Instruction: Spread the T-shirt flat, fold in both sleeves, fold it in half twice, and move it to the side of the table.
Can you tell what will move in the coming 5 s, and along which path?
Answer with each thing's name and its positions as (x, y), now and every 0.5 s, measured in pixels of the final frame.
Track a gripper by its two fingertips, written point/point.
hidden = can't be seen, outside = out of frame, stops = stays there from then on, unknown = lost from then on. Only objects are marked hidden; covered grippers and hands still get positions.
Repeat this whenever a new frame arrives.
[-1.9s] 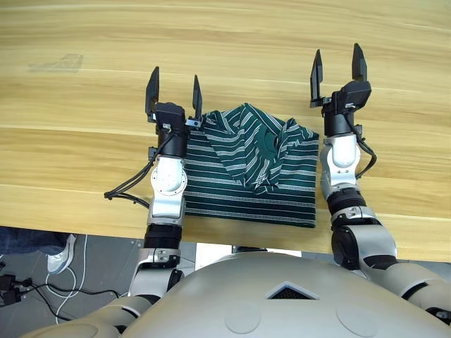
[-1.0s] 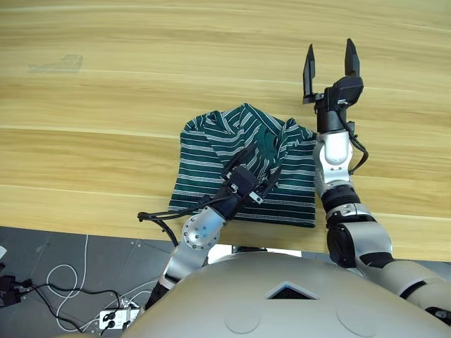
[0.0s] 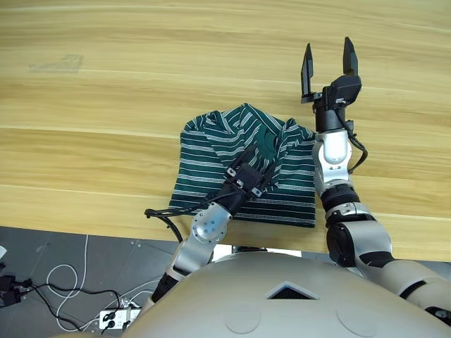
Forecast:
green striped T-shirt: (245, 170) (245, 170) (245, 170) (244, 167) (244, 165) (244, 158) (246, 156) (243, 151) (241, 146) (250, 126) (273, 40)
left gripper: (256, 145)/(275, 162) (262, 147)/(267, 149) (241, 137)/(245, 139) (218, 105)/(221, 107) (210, 92)/(214, 94) (225, 63)/(229, 65) (236, 54)/(240, 57) (206, 61)/(210, 64) (178, 70)/(182, 73) (189, 79)/(192, 82) outside
right gripper: (309, 43)/(347, 37) (309, 44)/(347, 37) (307, 44)/(345, 38) (285, 86)/(319, 68) (253, 140)/(280, 113) (231, 178)/(249, 153) (229, 180)/(240, 164) (257, 138)/(264, 130) (289, 93)/(291, 90) (302, 78)/(304, 73) outside

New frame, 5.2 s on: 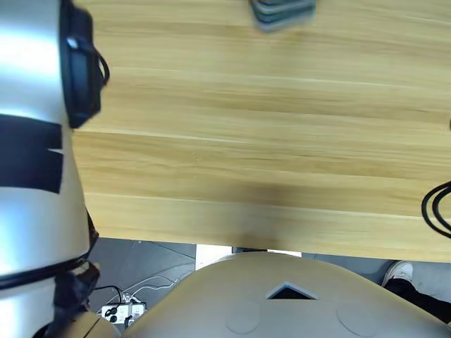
green striped T-shirt: (282, 6) (272, 57) (262, 108) (257, 131) (256, 131) (256, 130) (255, 127) (252, 132) (256, 140) (252, 132) (252, 132)
left gripper: outside outside (224, 193)/(225, 196) (225, 182)/(224, 195) (191, 27)/(214, 70) (229, 51)/(237, 84) (216, 66)/(226, 96) (203, 86)/(212, 115) (214, 89)/(224, 121) (184, 59)/(203, 85) (107, 0)/(164, 2)
right gripper: outside outside (272, 180)/(272, 185) (275, 186)/(277, 211) (282, 77)/(305, 40) (283, 88)/(297, 56) (285, 89)/(301, 57) (289, 93)/(304, 61) (283, 105)/(297, 72) (301, 66)/(324, 36) (316, 15)/(361, 0)

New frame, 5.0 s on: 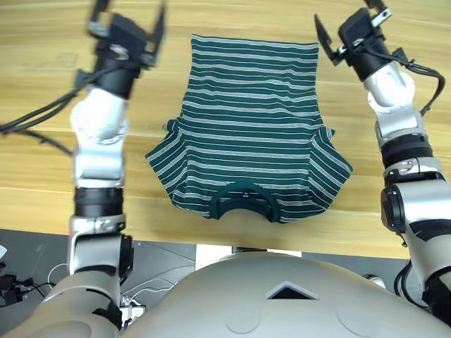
left gripper: (107, 0)/(164, 2) (128, 70)/(158, 74) (149, 140)/(152, 146) (149, 156)/(149, 161) (147, 158)/(148, 161) (149, 154)/(148, 160) (148, 151)/(148, 159) (151, 150)/(151, 157) (153, 151)/(153, 156) (149, 153)/(151, 156) (149, 153)/(151, 155)
right gripper: (316, 15)/(361, 0) (354, 8)/(401, 0) (391, 1)/(442, 0) (389, 0)/(448, 0) (385, 0)/(444, 0) (382, 0)/(440, 0) (376, 2)/(435, 0) (371, 6)/(430, 0) (371, 7)/(429, 0) (370, 9)/(427, 0) (367, 10)/(425, 0)

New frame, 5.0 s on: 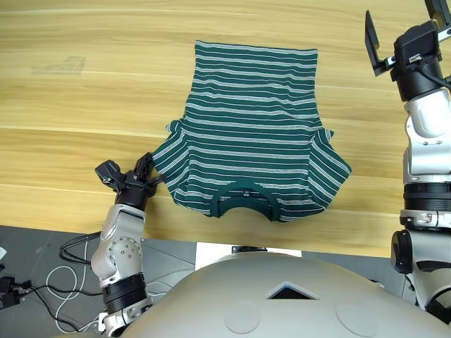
left gripper: (149, 153)/(151, 155) (153, 147)/(154, 149) (179, 139)/(181, 141) (216, 144)/(218, 146) (185, 135)/(194, 137) (77, 103)/(103, 104) (61, 116)/(90, 116) (75, 123)/(102, 123) (84, 124)/(111, 125) (93, 126)/(118, 126) (105, 127)/(129, 129)
right gripper: (367, 10)/(425, 0) (367, 10)/(424, 0) (365, 12)/(422, 0) (363, 17)/(418, 0) (364, 54)/(408, 35) (363, 138)/(384, 122) (351, 171)/(362, 165) (345, 186)/(353, 180) (336, 175)/(345, 168) (333, 170)/(342, 163) (329, 169)/(335, 164)

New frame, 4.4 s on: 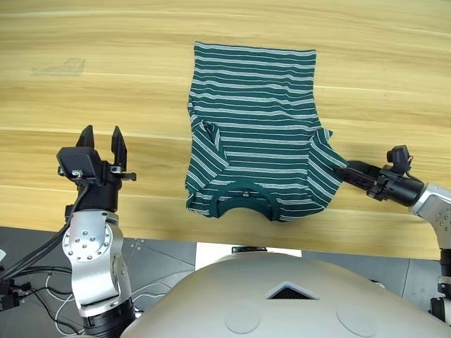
left gripper: (91, 125)/(116, 126) (102, 127)/(127, 128) (114, 129)/(138, 130) (125, 131)/(148, 133) (134, 133)/(156, 137) (140, 134)/(162, 137) (127, 126)/(151, 137) (148, 150)/(158, 164) (191, 184)/(187, 193) (197, 183)/(193, 193) (193, 182)/(190, 190)
right gripper: (334, 170)/(344, 163) (330, 169)/(337, 164) (325, 168)/(330, 165) (316, 166)/(319, 164) (300, 166)/(303, 163) (290, 176)/(295, 167) (320, 122)/(335, 105) (337, 122)/(352, 114) (320, 176)/(322, 194) (310, 189)/(314, 205) (315, 196)/(317, 208)

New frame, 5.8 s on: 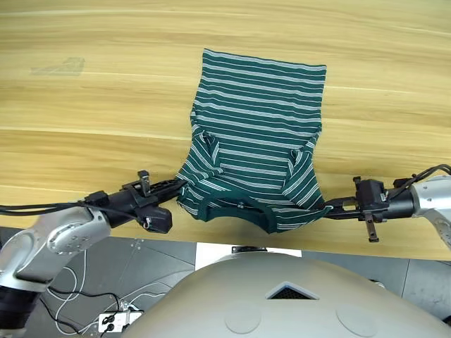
green striped T-shirt: (256, 144) (247, 164) (244, 148) (239, 135) (235, 124) (232, 119) (274, 105) (289, 110) (256, 140) stops
left gripper: (187, 182)/(185, 186) (184, 232)/(184, 236) (172, 178)/(173, 183) (159, 127)/(165, 132) (146, 82)/(160, 89) (143, 53)/(167, 61) (132, 37)/(168, 50) (129, 24)/(171, 42) (143, 32)/(183, 52) (162, 84)/(186, 105) (181, 137)/(188, 158)
right gripper: (321, 207)/(322, 211) (350, 187)/(350, 191) (336, 129)/(336, 126) (319, 93)/(324, 88) (304, 65)/(314, 58) (288, 46)/(302, 36) (318, 68)/(329, 55) (321, 114)/(328, 110) (280, 170)/(282, 188) (292, 178)/(294, 193) (304, 185)/(306, 198)

